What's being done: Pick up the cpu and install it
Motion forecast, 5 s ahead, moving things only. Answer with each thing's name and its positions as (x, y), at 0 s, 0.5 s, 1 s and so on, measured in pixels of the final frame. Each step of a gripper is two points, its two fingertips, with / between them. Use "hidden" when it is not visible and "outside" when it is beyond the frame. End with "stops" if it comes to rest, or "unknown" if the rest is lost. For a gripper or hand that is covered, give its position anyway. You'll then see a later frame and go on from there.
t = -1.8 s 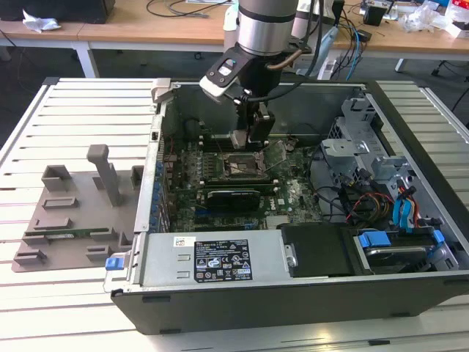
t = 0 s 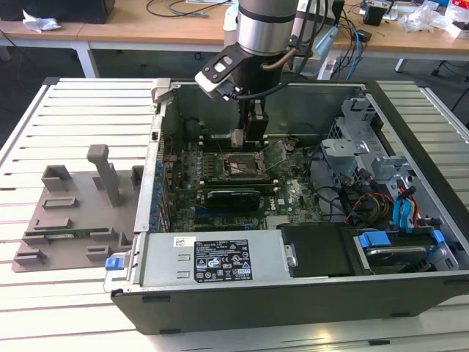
silver square CPU: (245, 138) (245, 138) (245, 138) (245, 138) (245, 138) (245, 139) (244, 141) (244, 144) (244, 146) stops
gripper: (246, 157)/(243, 141) (246, 157)/(244, 141) (245, 157)/(244, 140) (245, 157)/(244, 140) (247, 158)/(243, 141) (247, 158)/(243, 141) (247, 160)/(243, 143) (247, 162)/(242, 146) (247, 163)/(242, 147) stops

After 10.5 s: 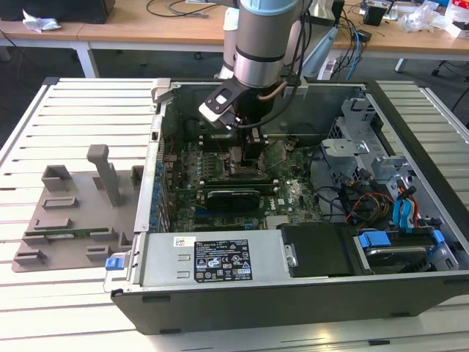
gripper: (245, 171)/(241, 155) (245, 172)/(240, 156) (244, 172)/(240, 156) (244, 173)/(241, 158) (246, 174)/(242, 159) (246, 175)/(242, 160) (246, 176)/(242, 161) (245, 177)/(242, 161) stops

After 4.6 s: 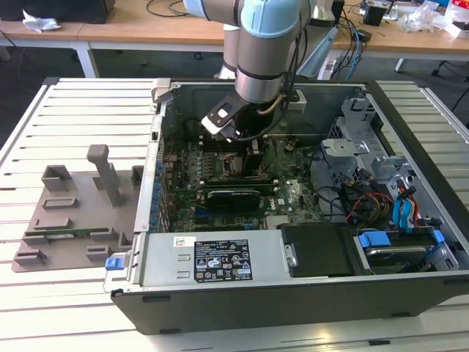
gripper: (245, 180)/(242, 164) (245, 180)/(242, 164) (245, 179)/(242, 164) (245, 178)/(242, 163) (244, 179)/(242, 163) (244, 180)/(241, 164) (244, 180)/(241, 164) (245, 180)/(241, 162) (244, 174)/(242, 159) (243, 164)/(243, 162) (243, 160)/(243, 160)

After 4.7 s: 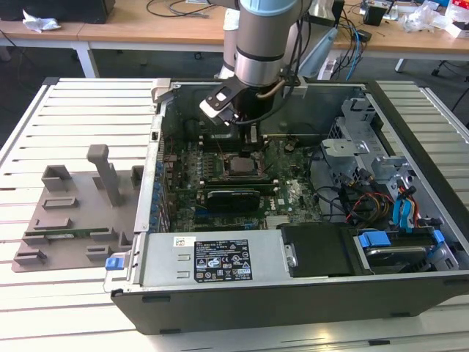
gripper: (243, 161)/(243, 161) (243, 159)/(243, 159) (244, 157)/(244, 156) (244, 151)/(244, 151) (245, 145)/(245, 145) (245, 140)/(245, 140) (246, 137)/(246, 137) (246, 133)/(246, 133) (246, 133)/(246, 133) (246, 133)/(246, 133) (251, 133)/(251, 132)

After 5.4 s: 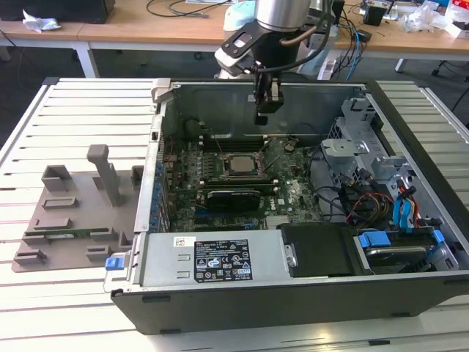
gripper: (259, 132)/(259, 132) (271, 132)/(271, 132) (281, 132)/(281, 132) (288, 132)/(288, 131) (294, 132)/(294, 131) (301, 131)/(301, 131) (308, 131)/(308, 131) (307, 133)/(307, 132) (304, 135)/(304, 135) (302, 137)/(302, 137) (301, 139)/(301, 138)

